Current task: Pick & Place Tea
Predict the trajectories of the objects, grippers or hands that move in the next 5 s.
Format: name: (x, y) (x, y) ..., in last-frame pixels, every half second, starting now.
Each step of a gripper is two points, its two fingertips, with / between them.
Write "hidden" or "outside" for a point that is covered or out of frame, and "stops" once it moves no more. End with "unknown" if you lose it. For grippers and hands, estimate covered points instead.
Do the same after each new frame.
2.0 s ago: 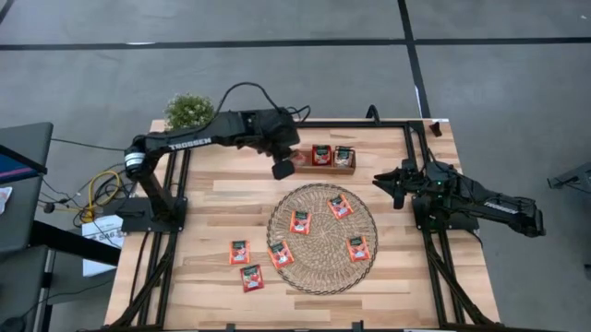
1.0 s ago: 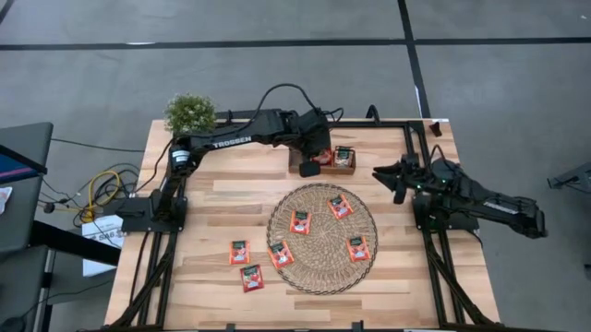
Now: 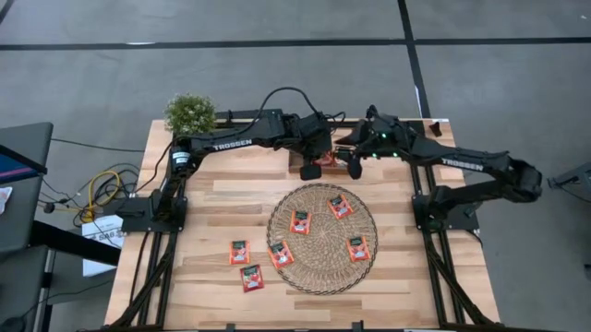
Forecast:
robot's left gripper: (320, 153)/(320, 153) (322, 152)/(322, 152) (323, 153)/(323, 153) (324, 152)/(324, 152) (324, 151)/(324, 151) (322, 145)/(323, 151) (291, 140)/(294, 149) (293, 142)/(296, 150) (296, 145)/(299, 153) stops
robot's right gripper: (331, 153)/(334, 143) (326, 159)/(328, 149) (325, 158)/(326, 149) (325, 153)/(325, 152) (325, 150)/(325, 150) (327, 146)/(327, 146) (320, 144)/(320, 144) (320, 142)/(320, 142) (322, 145)/(322, 145) stops

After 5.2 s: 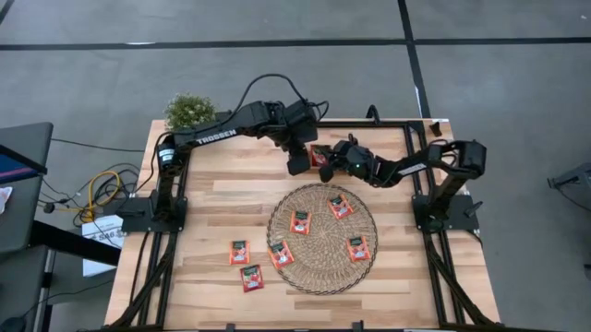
robot's left gripper: (304, 147)/(306, 155) (310, 140)/(312, 149) (290, 137)/(291, 147) (262, 153)/(263, 162) (257, 159)/(258, 167) (256, 161)/(257, 169) (253, 169)/(255, 177) (249, 184)/(251, 191) (250, 202)/(251, 209) (271, 224)/(273, 231) (266, 242)/(270, 250)
robot's right gripper: (320, 149)/(320, 149) (322, 149)/(322, 149) (321, 147)/(321, 147) (321, 148)/(321, 148) (321, 148)/(321, 148) (321, 150)/(326, 146) (328, 141)/(332, 135) (367, 190)/(370, 186) (378, 194)/(379, 193) (392, 189)/(392, 189) (400, 204)/(399, 203)

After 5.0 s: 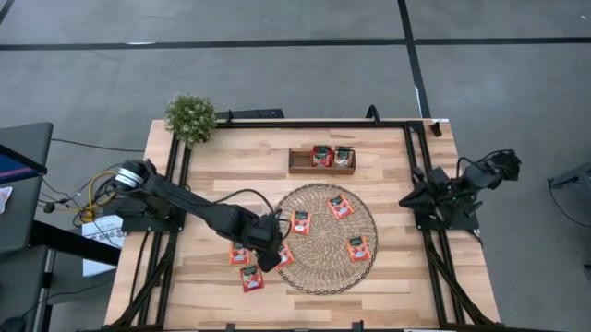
robot's left gripper: (266, 242)/(270, 250) (253, 252)/(258, 260) (252, 252)/(257, 260) (251, 253)/(256, 261) (252, 257)/(257, 265) (257, 258)/(261, 267) (253, 260)/(257, 272) (253, 262)/(256, 273) (253, 265)/(256, 274) (264, 271)/(264, 272) (260, 252)/(260, 252)
robot's right gripper: (400, 204)/(399, 203) (393, 210)/(392, 209) (385, 172)/(385, 172) stops

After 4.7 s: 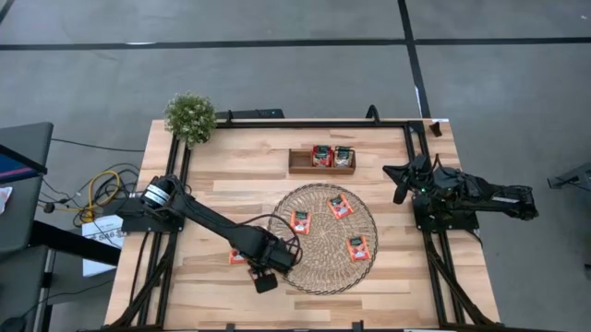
red tea packet: (258, 276) hidden hidden (312, 179) (312, 179) (312, 179) (316, 175) (317, 173) (318, 168) (319, 159) (320, 150)
robot's left gripper: (261, 265)/(261, 265) (266, 237)/(266, 237) (290, 201)/(290, 201) (306, 177)/(306, 177) (308, 172)/(308, 172) (308, 171)/(308, 171) (310, 168)/(310, 168) (313, 168)/(313, 168) (314, 163)/(314, 163) (305, 150)/(305, 150) (298, 151)/(298, 151)
robot's right gripper: (383, 168)/(383, 167) (382, 169)/(383, 168) (380, 172)/(380, 171) (359, 174)/(359, 168) (330, 173)/(331, 162) (317, 178)/(316, 167) (315, 178)/(314, 168) (315, 169)/(315, 167) (316, 164)/(316, 164) (317, 155)/(317, 155) (326, 146)/(326, 146)

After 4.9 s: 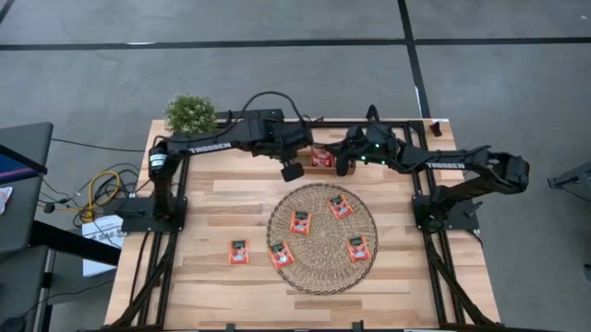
robot's left gripper: (292, 150)/(292, 150) (289, 157)/(289, 157) (264, 161)/(264, 161) (261, 161)/(261, 161) (261, 161)/(261, 161) (261, 161)/(261, 161) (261, 167)/(261, 167) (262, 180)/(262, 180) (274, 203)/(274, 203) (257, 227)/(257, 227) (242, 239)/(242, 240)
robot's right gripper: (323, 147)/(323, 147) (327, 146)/(327, 146) (320, 149)/(320, 149) (323, 149)/(323, 149) (323, 149)/(323, 149) (322, 150)/(325, 146) (329, 136)/(332, 132) (360, 148)/(360, 147) (377, 167)/(377, 166) (382, 171)/(382, 170) (382, 175)/(382, 174)

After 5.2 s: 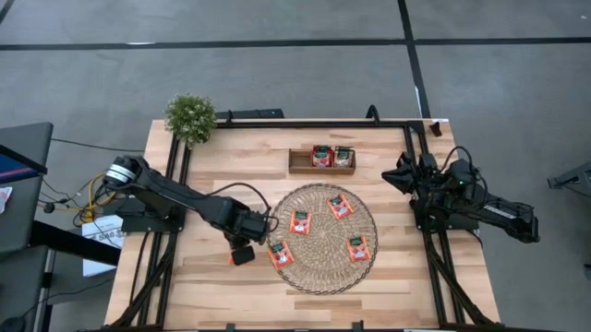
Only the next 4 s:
robot's left gripper: (241, 238)/(242, 242) (241, 240)/(242, 247) (239, 241)/(240, 249) (240, 246)/(240, 246) (244, 223)/(244, 223) (279, 162)/(279, 162) (301, 143)/(301, 143) (301, 139)/(301, 139) (301, 143)/(301, 143)

